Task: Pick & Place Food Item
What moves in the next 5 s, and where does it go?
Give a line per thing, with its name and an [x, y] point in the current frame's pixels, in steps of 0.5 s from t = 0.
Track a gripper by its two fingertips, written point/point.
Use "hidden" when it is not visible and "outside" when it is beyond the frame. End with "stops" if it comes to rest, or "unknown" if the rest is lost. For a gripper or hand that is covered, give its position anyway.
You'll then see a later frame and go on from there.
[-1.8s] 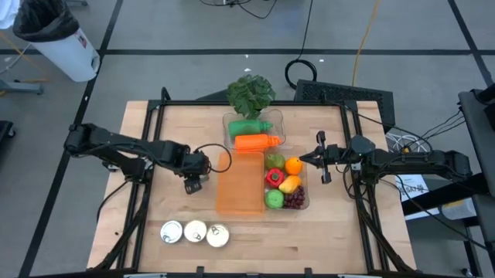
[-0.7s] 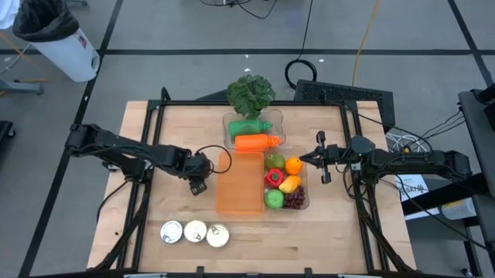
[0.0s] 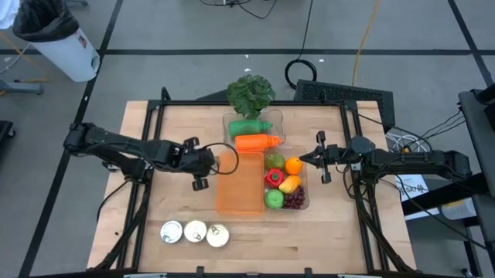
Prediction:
silver-topped can: [210, 163] [232, 169] stops
blue-labelled can: [196, 231] [196, 231] [196, 231] [196, 231] [196, 231] [196, 231] [196, 231] [196, 231] [196, 231] [196, 229] [193, 218]
robot's left gripper: [209, 161]/[211, 169] [232, 164]/[232, 172] [234, 171]/[232, 178] [236, 168]/[234, 183] [237, 167]/[235, 184] [233, 161]/[234, 178] [189, 195]/[194, 211] [182, 210]/[191, 225] [187, 207]/[194, 223] [187, 204]/[194, 219] [186, 190]/[192, 205]

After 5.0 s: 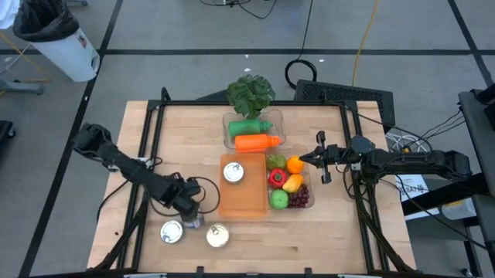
blue-labelled can: [193, 219] [194, 208] [195, 199] [197, 191] [198, 183] [198, 173] [204, 170] [206, 165] hidden hidden hidden
robot's left gripper: [186, 191]/[193, 207] [189, 180]/[196, 195] [192, 171]/[198, 186] [191, 163]/[199, 177] [188, 158]/[197, 171] [183, 143]/[193, 155] [187, 149]/[196, 163] [199, 160]/[206, 175] [200, 161]/[207, 175] [204, 159]/[211, 174] [206, 161]/[211, 172]

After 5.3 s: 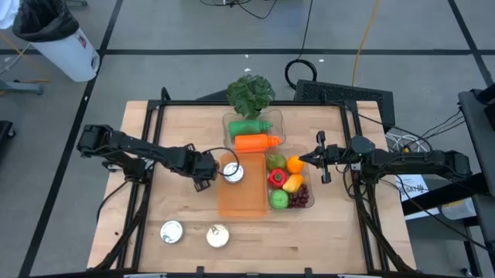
blue-labelled can: [210, 168] [212, 171] [228, 177] [243, 183] [253, 186] [253, 185] [252, 184] [253, 181] [253, 180] [253, 184] [254, 194]
robot's left gripper: [201, 163]/[205, 172] [208, 167]/[212, 177] [239, 177]/[239, 188] [255, 183]/[252, 193] [258, 180]/[255, 191] [257, 182]/[254, 192] [256, 174]/[254, 192] [257, 165]/[255, 185] [256, 165]/[255, 183] [255, 177]/[253, 195] [255, 188]/[250, 204]

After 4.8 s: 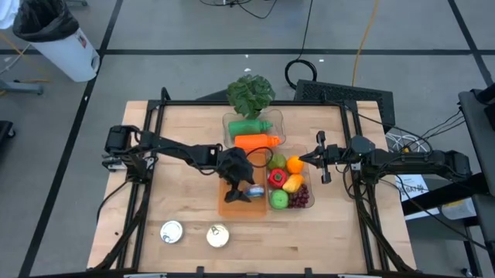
blue-labelled can: [254, 191] [254, 198] [254, 203] stops
silver pull-tab can: [172, 232] [172, 232] [172, 232] [172, 232] [172, 232] [176, 227] [190, 214] [199, 205] stops
robot's left gripper: [255, 184]/[251, 201] [252, 195]/[245, 209] [248, 198]/[239, 208] [221, 192]/[224, 210] [196, 223]/[206, 236] [165, 233]/[184, 239] [187, 220]/[203, 230] [199, 195]/[206, 214] [193, 183]/[195, 200] [195, 182]/[197, 199] [197, 179]/[199, 197]

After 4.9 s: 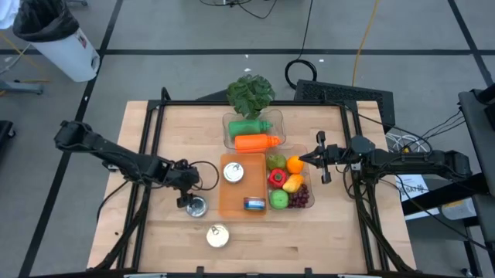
silver pull-tab can: [196, 206] [199, 196] [197, 195] [198, 195] [209, 178] [210, 154] [210, 147] [211, 147] [211, 146] [211, 162] [213, 163]
robot's left gripper: [196, 179]/[198, 197] [192, 173]/[197, 189] [192, 173]/[197, 187] [197, 174]/[201, 188] [194, 162]/[203, 174] [180, 156]/[193, 167] [193, 148]/[203, 162] [205, 150]/[206, 169] [210, 155]/[209, 173] [208, 173]/[207, 190] [207, 166]/[209, 184]

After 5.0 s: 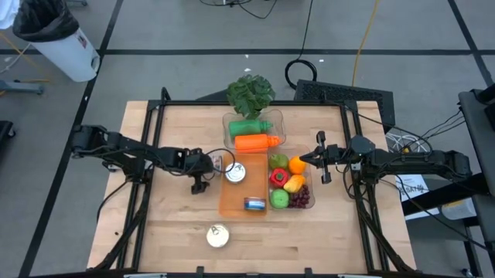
silver pull-tab can: [213, 163] [213, 164] [213, 160] [213, 158] [213, 158] [213, 158] [213, 158] [215, 160] [219, 162] [224, 164] [230, 164]
robot's left gripper: [207, 166]/[209, 184] [209, 157]/[216, 173] [214, 150]/[226, 161] [209, 151]/[224, 159] [206, 153]/[220, 159] [205, 153]/[220, 161] [206, 154]/[216, 160] [211, 154]/[216, 159] [213, 149]/[218, 155] [233, 165]/[235, 173] [238, 168]/[238, 175]

